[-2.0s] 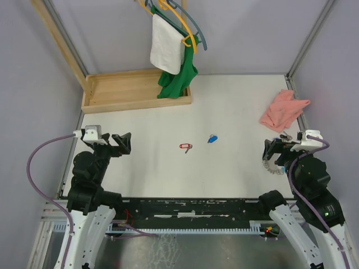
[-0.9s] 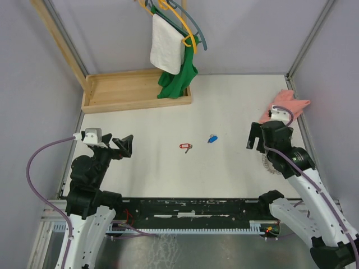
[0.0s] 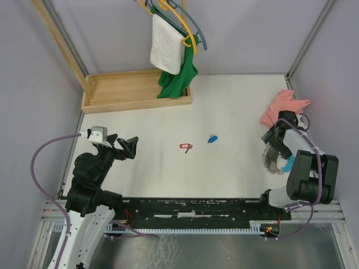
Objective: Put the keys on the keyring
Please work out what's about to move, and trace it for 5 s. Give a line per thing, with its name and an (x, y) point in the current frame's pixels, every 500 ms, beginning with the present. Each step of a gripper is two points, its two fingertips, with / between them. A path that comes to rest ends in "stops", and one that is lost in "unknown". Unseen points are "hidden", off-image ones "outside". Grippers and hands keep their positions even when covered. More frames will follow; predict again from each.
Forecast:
large metal keyring with blue handle: (278, 159) (275, 156) (250, 152) (225, 152) (205, 154) (211, 161) (216, 163) stops
key with blue tag: (213, 138) (213, 138) (213, 138) (203, 138) (182, 137) (176, 138) stops
robot's left gripper: (118, 134)/(136, 136) (120, 134)/(138, 137) (129, 135)/(145, 138) (147, 147)/(159, 146) (153, 151)/(165, 150) (166, 160)/(179, 160) (173, 158)/(183, 158) (170, 155)/(179, 153) (165, 155)/(175, 154) (164, 157)/(174, 156) (166, 158)/(176, 158)
robot's right gripper: (268, 144)/(282, 156) (263, 146)/(273, 155) (238, 146)/(248, 150) (218, 149)/(226, 150) (187, 150)/(196, 150) (205, 164)/(216, 162) (206, 155)/(216, 151) (198, 148)/(203, 146) (199, 150)/(203, 147) (203, 148)/(205, 146) (202, 146)/(204, 145)

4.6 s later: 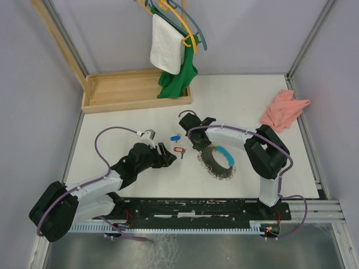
large metal keyring with blue handle: (217, 163) (217, 162) (216, 162) (213, 160) (209, 157) (206, 157) (204, 157) (202, 157) (201, 157) (201, 160) (202, 163)
robot's left gripper: (165, 157)/(175, 157) (166, 159)/(176, 158) (172, 156)/(182, 155) (184, 151)/(192, 151) (191, 148)/(198, 149) (189, 142)/(197, 146) (187, 140)/(194, 146) (190, 140)/(195, 146) (193, 142)/(197, 150) (191, 144)/(194, 154) (194, 149)/(195, 154)
robot's right gripper: (202, 148)/(204, 146) (204, 145)/(204, 145) (201, 143)/(201, 143) (201, 142)/(201, 142) (199, 140)/(199, 140) (198, 135)/(198, 135) (198, 139)/(198, 139) (202, 141)/(202, 141) (198, 144)/(198, 144) (197, 148)/(197, 148) (196, 152)/(196, 152)

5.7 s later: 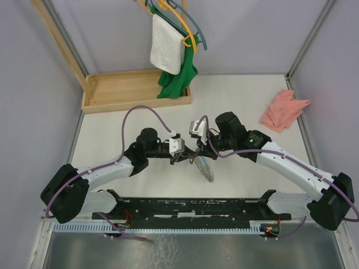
large metal keyring with blue handle: (204, 166) (204, 167) (199, 166) (195, 164) (193, 164) (192, 164) (192, 164) (192, 166) stops
robot's right gripper: (196, 154)/(196, 154) (195, 154)/(195, 151) (198, 153)/(200, 147) (196, 154)/(197, 149) (194, 157)/(194, 154) (193, 157)/(193, 157) (193, 154)/(193, 154) (195, 156)/(195, 156) (196, 158)/(196, 158) stops

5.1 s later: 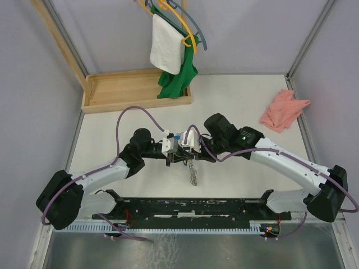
large metal keyring with blue handle: (192, 169) (191, 168) (190, 166) (190, 165) (190, 164) (189, 165) (193, 161) (200, 161) stops
robot's left gripper: (194, 158)/(194, 158) (191, 156)/(191, 156) (190, 155)/(190, 155) (190, 155)/(190, 155) (190, 155)/(190, 155) (191, 156)/(191, 156) (186, 147)/(188, 155) (171, 139)/(179, 146) (170, 146)/(178, 150) (178, 147)/(183, 150) (181, 148)/(184, 150)
robot's right gripper: (195, 159)/(195, 159) (197, 155)/(197, 151) (196, 156)/(196, 152) (192, 159)/(192, 156) (190, 158)/(191, 156) (190, 157)/(190, 157) (194, 150)/(194, 150) (207, 152)/(207, 152) (208, 160)/(208, 160) stops

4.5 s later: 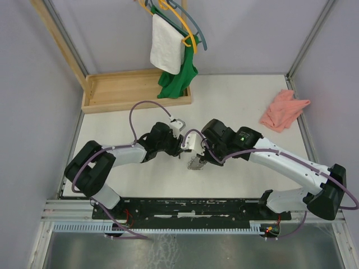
large metal keyring with blue handle: (198, 160) (198, 160) (197, 162) (197, 163) (197, 163) (196, 164) (196, 164) (196, 165) (201, 169) (206, 173) (210, 166)
key with red tag: (178, 153) (180, 153) (176, 158) (172, 161) (173, 161) (173, 161) (173, 161) (173, 161) (174, 155) (176, 149) (179, 148)
robot's left gripper: (179, 147)/(183, 150) (182, 148)/(183, 149) (176, 152)/(176, 152) (166, 160)/(166, 160) (171, 154)/(173, 154) (168, 155)/(174, 156) (170, 153)/(173, 153) (169, 155)/(171, 155) (172, 155)/(172, 155) (175, 145)/(175, 145) (179, 143)/(179, 143)

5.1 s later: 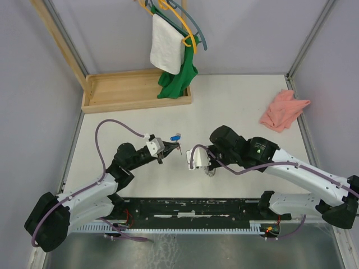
large metal keyring with blue handle: (210, 165) (204, 170) (203, 172) (204, 171) (203, 171) (203, 171) (203, 171) (202, 171) (200, 170) (197, 167) (197, 167)
robot's left gripper: (179, 144)/(179, 144) (186, 152)/(186, 152) (191, 158)/(191, 158) stops
robot's right gripper: (209, 156)/(209, 156) (202, 154)/(202, 154) (198, 155)/(198, 155) stops

